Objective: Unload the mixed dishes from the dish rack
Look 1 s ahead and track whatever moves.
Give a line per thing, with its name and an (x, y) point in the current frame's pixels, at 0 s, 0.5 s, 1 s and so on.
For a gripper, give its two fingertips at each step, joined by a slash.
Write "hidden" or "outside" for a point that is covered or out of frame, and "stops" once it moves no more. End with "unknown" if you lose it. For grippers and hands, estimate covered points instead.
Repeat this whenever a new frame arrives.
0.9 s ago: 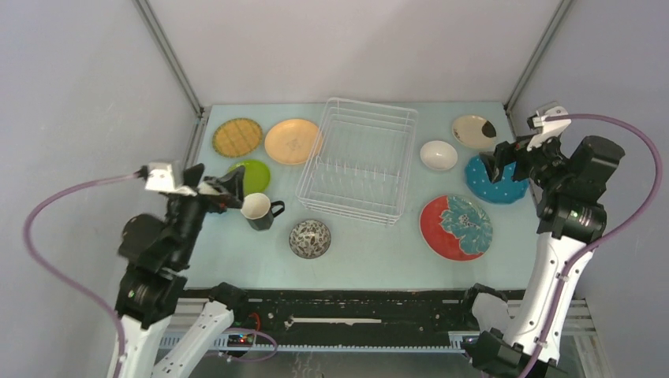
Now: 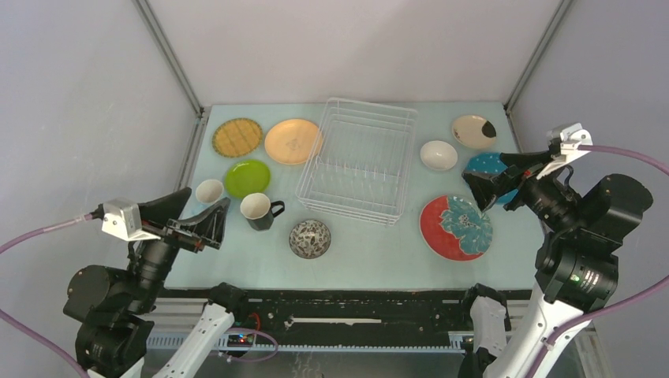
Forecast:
robot's left gripper: (193, 185)/(228, 194) (201, 186)/(235, 195) (213, 188)/(246, 197)

